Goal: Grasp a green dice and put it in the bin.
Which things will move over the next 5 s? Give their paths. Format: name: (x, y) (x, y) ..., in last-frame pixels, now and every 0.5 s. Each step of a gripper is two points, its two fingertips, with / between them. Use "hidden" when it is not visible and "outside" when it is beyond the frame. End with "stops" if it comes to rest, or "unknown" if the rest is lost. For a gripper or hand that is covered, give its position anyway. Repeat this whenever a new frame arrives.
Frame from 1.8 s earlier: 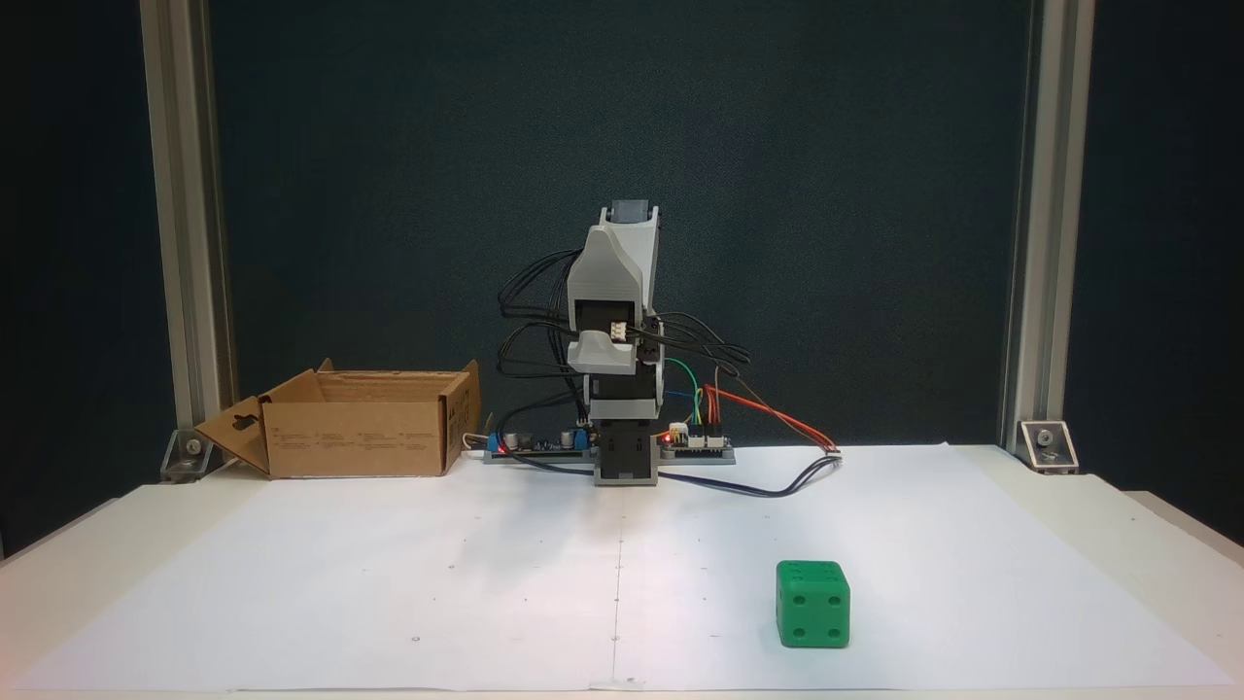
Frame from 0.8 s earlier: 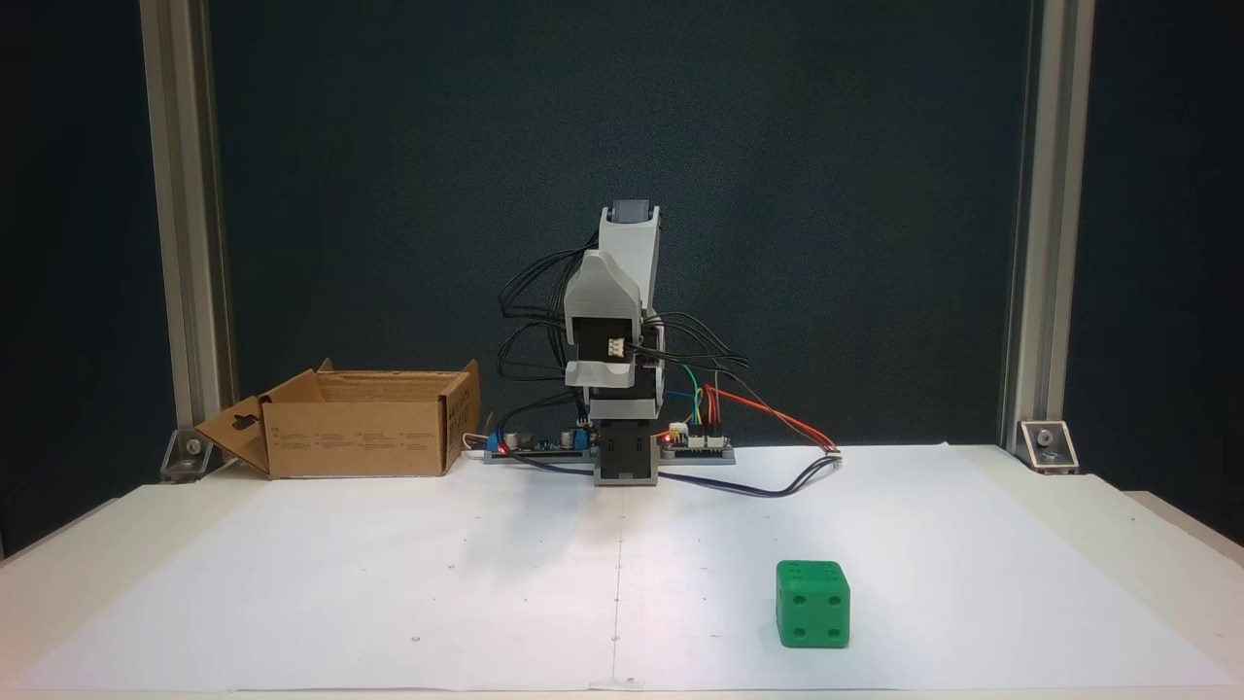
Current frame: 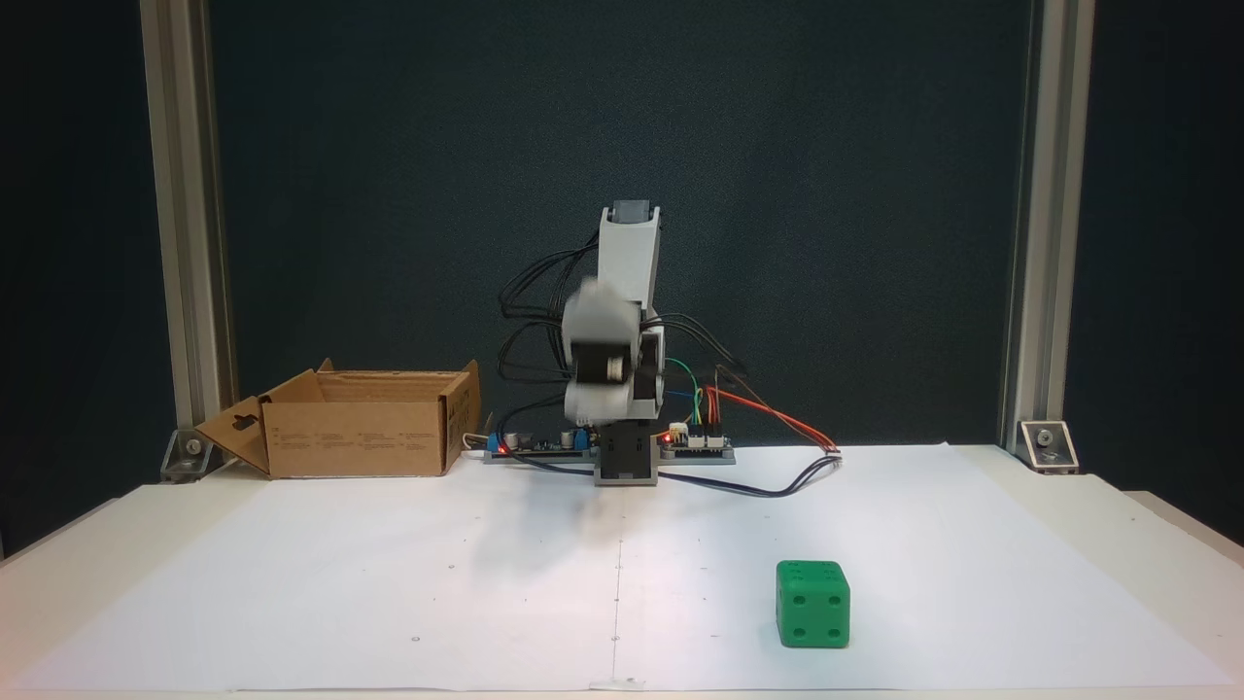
gripper: (610, 212)/(602, 288) (600, 189)/(596, 284) (653, 211)/(650, 293) (738, 260)/(727, 318) (871, 264)/(854, 327) (904, 428)/(883, 454) (899, 453)/(878, 473) (903, 496)/(881, 509) (911, 570)/(886, 569) (901, 645)/(877, 626) (900, 672)/(877, 650)

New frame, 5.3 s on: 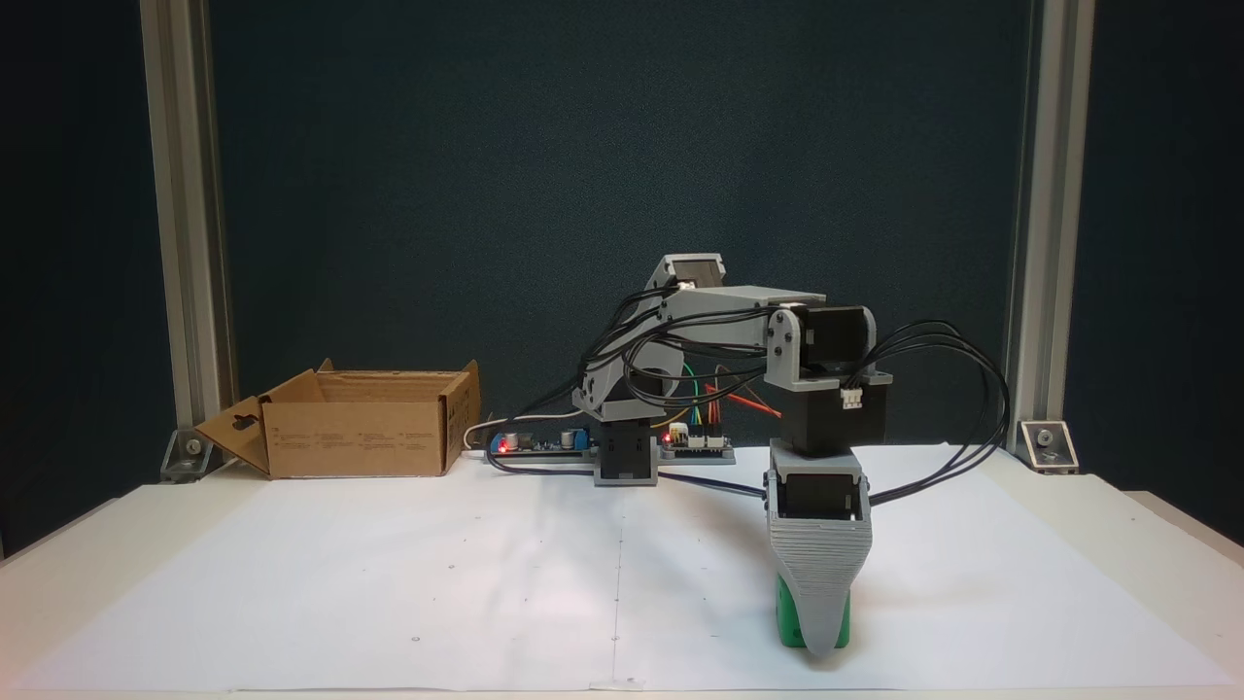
green dice: (812, 605) (809, 601) (781, 362) (507, 342) (375, 301) hidden hidden hidden hidden hidden hidden
gripper: (904, 675)/(882, 655) (891, 675)/(881, 665) (863, 383)/(858, 403) (448, 339)/(479, 361) (272, 276)/(301, 297) (293, 368)/(320, 379) (280, 359)/(330, 380) (230, 178)/(283, 244) (621, 130)/(635, 232) (610, 147)/(623, 243) (577, 260)/(589, 348)

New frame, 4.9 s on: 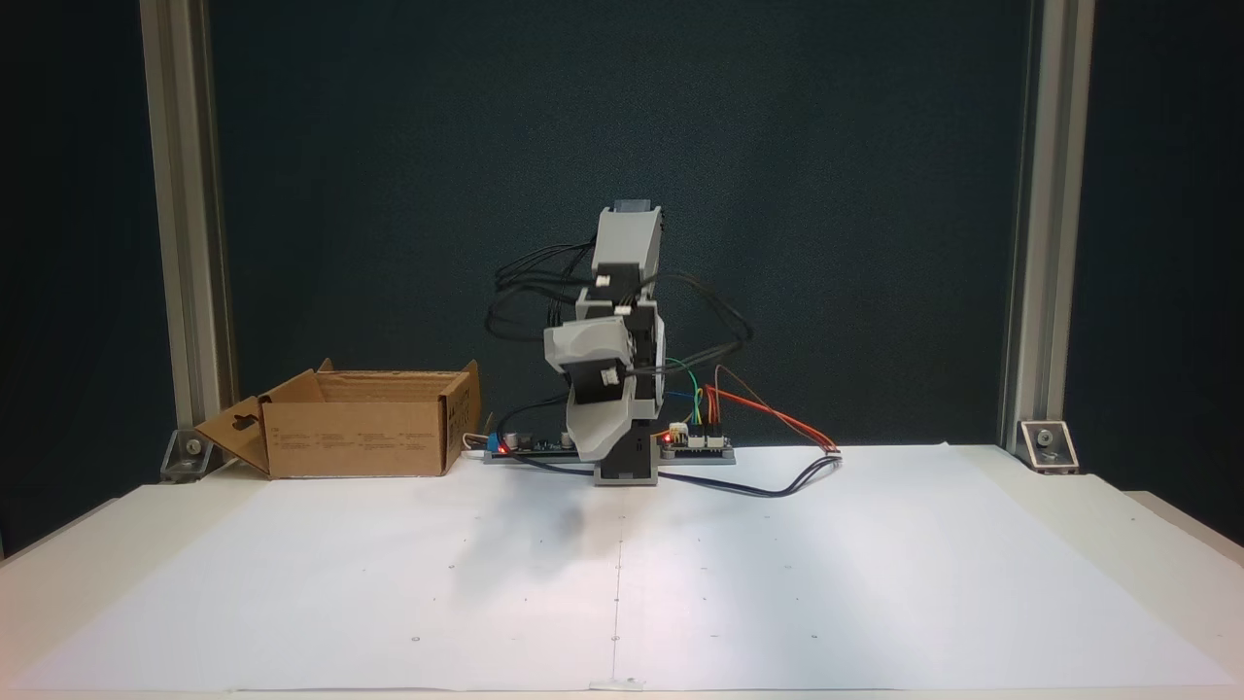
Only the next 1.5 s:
gripper: (575, 256)/(588, 346) (589, 189)/(597, 267) (596, 208)/(603, 281) (598, 207)/(604, 277)

